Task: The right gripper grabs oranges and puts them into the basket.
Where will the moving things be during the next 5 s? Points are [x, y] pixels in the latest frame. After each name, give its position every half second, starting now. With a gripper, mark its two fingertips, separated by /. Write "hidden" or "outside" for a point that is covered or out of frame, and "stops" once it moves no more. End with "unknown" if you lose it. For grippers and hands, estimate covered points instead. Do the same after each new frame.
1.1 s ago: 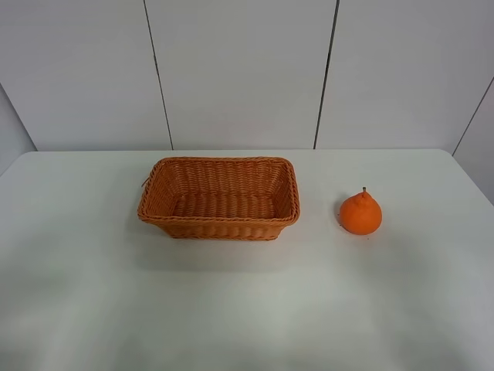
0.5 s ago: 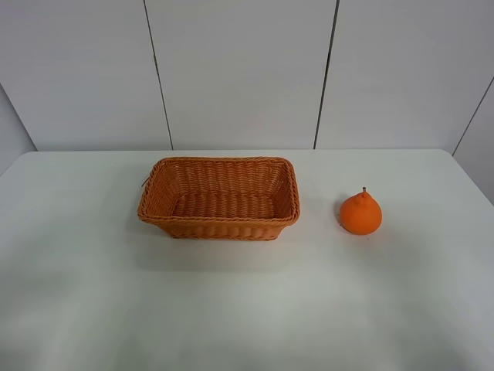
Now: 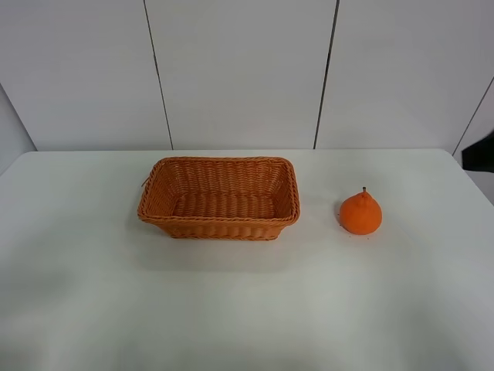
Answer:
orange with stem: [360, 213] [360, 213] [360, 213] [361, 214] [359, 207] [345, 172] [331, 138] [284, 129] [231, 171] [225, 200] [224, 201]
black robot gripper: outside [377, 181]/[431, 176] [346, 187]/[393, 181] [341, 208]/[386, 201] [337, 218]/[378, 211] [328, 182]/[363, 171] [319, 145]/[348, 132] [276, 135]/[302, 120] [224, 176]/[248, 160] [215, 199]/[246, 180] [222, 173]/[264, 153]

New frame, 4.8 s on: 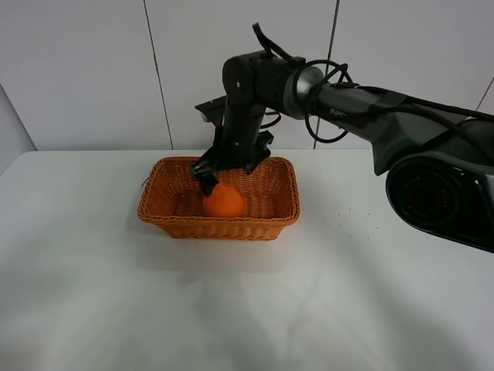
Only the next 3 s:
black robot gripper: [208, 195]/[249, 173] [237, 149]/[280, 131] [325, 128]/[370, 121] outside outside outside outside

